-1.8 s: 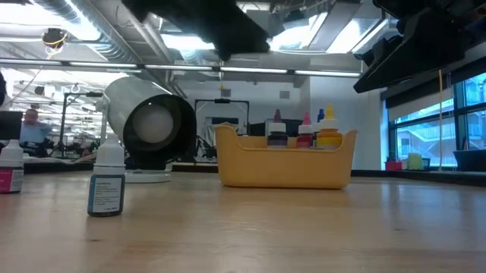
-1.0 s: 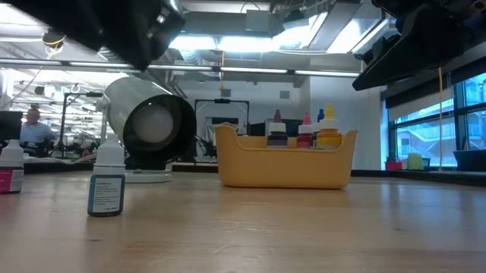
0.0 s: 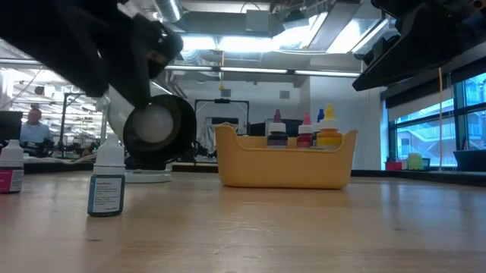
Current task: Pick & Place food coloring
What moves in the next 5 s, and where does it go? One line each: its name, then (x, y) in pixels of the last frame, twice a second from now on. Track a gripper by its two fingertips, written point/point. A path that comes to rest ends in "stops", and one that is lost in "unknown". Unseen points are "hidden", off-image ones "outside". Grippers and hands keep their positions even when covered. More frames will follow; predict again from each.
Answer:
small teal food coloring bottle: (108, 178) (110, 178) (149, 155) (237, 115) hidden hidden hidden hidden hidden hidden hidden
robot's left gripper: (140, 101)/(101, 92) (134, 169)/(102, 171) (180, 120)/(172, 118) (259, 91)/(261, 90) (253, 128)/(256, 128) (238, 145)/(240, 146) (239, 145)/(244, 146) (240, 141)/(245, 141) (225, 58)/(221, 52) (69, 115)/(64, 113) (45, 140)/(39, 138)

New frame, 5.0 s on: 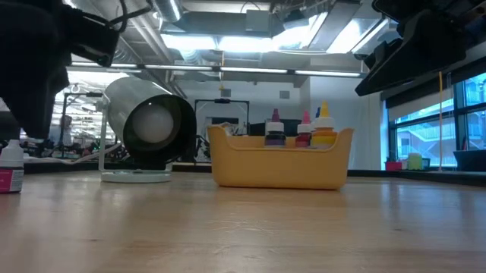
small pink food coloring bottle: (11, 168) (12, 168) (13, 168) hidden hidden hidden hidden hidden hidden (220, 41) (255, 90)
robot's left gripper: (45, 140)/(39, 138) (28, 150)/(19, 148) (40, 164)/(30, 166) (27, 166)/(26, 166) (36, 165)/(33, 165) outside outside outside outside (227, 36)/(226, 32) (258, 90)/(257, 88)

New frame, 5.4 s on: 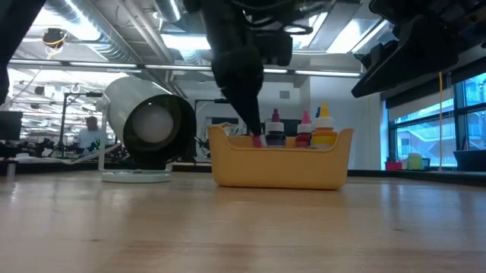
robot's left gripper: (258, 131)/(258, 132) (258, 138)/(257, 138) (257, 144)/(257, 144) (257, 147)/(256, 148) (248, 136)/(246, 138) (192, 38)/(188, 29) (39, 8)/outside outside outside outside outside
robot's right gripper: (364, 88)/(353, 93) (364, 88)/(353, 94) (364, 88)/(353, 93) (364, 88)/(353, 93) (364, 88)/(353, 93) (365, 89)/(354, 94) (361, 82)/(351, 90) (350, 60)/(341, 71) (347, 58)/(338, 68) (347, 60)/(337, 68) (345, 57)/(334, 64)

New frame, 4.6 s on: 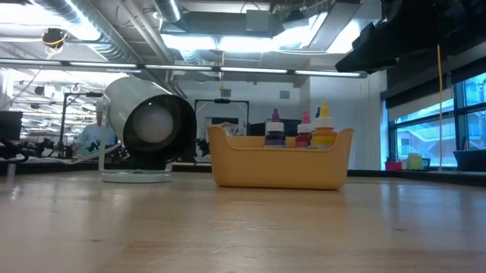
small purple food coloring bottle: hidden hidden hidden hidden hidden hidden hidden hidden hidden (213, 71) (223, 94)
robot's left gripper: outside outside outside outside outside outside outside outside outside (137, 88)/(134, 82) (246, 95)/(247, 93)
robot's right gripper: (346, 60)/(336, 67) (341, 52)/(331, 58) (327, 38)/(318, 42) (325, 56)/(318, 60) (328, 54)/(320, 59) (328, 54)/(320, 59) (328, 54)/(320, 59) (328, 54)/(320, 59) (328, 54)/(320, 59) (328, 54)/(320, 60) (335, 73)/(327, 77)

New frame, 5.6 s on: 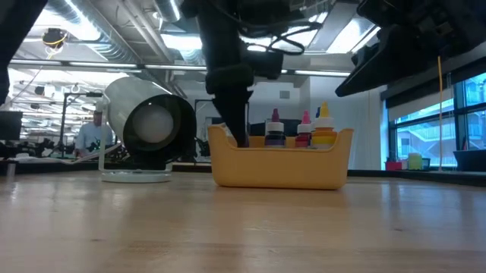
robot's left gripper: (242, 140)/(242, 141) (245, 148)/(245, 149) (244, 155)/(243, 157) (244, 156)/(243, 158) (244, 157)/(243, 158) (242, 156)/(241, 157) (223, 97)/(222, 95) (166, 15)/(161, 3) outside outside outside
robot's right gripper: (344, 90)/(336, 93) (346, 95)/(338, 97) (347, 97)/(339, 99) (349, 101)/(342, 102) (350, 101)/(342, 102) (350, 101)/(342, 102) (352, 103)/(344, 105) (349, 99)/(342, 102) (325, 53)/(319, 62) (322, 46)/(317, 56) (321, 48)/(316, 57)

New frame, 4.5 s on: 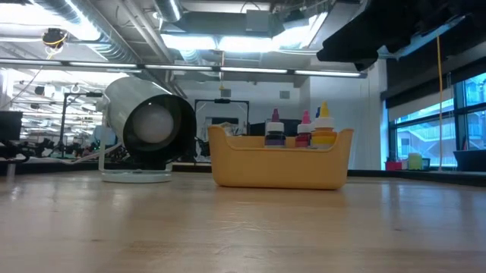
large red food coloring bottle: hidden hidden hidden hidden hidden hidden (217, 27) (279, 89) (278, 144) stops
robot's left gripper: outside outside outside outside outside outside (201, 10)/outside (270, 66)/(270, 56) (268, 125)/(267, 122) (263, 106)/(260, 100) (257, 3)/outside
robot's right gripper: (322, 46)/(317, 56) (321, 48)/(316, 57) (314, 55)/(311, 64) (313, 57)/(310, 65) (313, 58)/(310, 66) (312, 55)/(309, 63) (367, 13)/(356, 30) (399, 23)/(384, 40) (397, 57)/(384, 69) (398, 60)/(385, 72) (390, 45)/(378, 60)

